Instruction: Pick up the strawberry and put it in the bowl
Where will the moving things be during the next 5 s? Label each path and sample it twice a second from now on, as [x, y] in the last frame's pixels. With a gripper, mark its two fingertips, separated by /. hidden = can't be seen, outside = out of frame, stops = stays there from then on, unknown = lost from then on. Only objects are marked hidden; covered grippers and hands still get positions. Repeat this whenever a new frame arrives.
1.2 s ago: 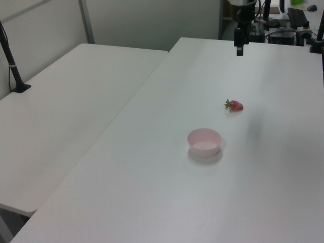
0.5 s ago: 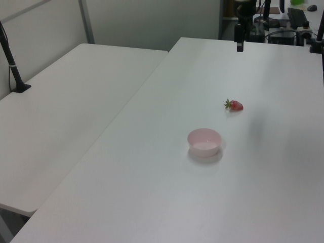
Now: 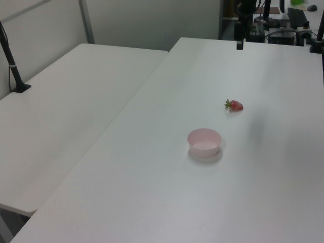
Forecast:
red strawberry: [234, 105] [234, 105] [234, 105] [234, 105] [234, 106] [234, 107] [230, 100] [217, 105] [208, 122] [206, 139] [205, 144]
gripper: [247, 39]/[240, 49] [246, 38]/[240, 49] [239, 46]/[234, 57] [223, 75]/[223, 87] [233, 96]/[233, 108] [235, 106]/[235, 114] [232, 103]/[232, 109] [214, 89]/[213, 94] [210, 128]/[209, 136] [208, 125]/[205, 140] [219, 84]/[211, 97]

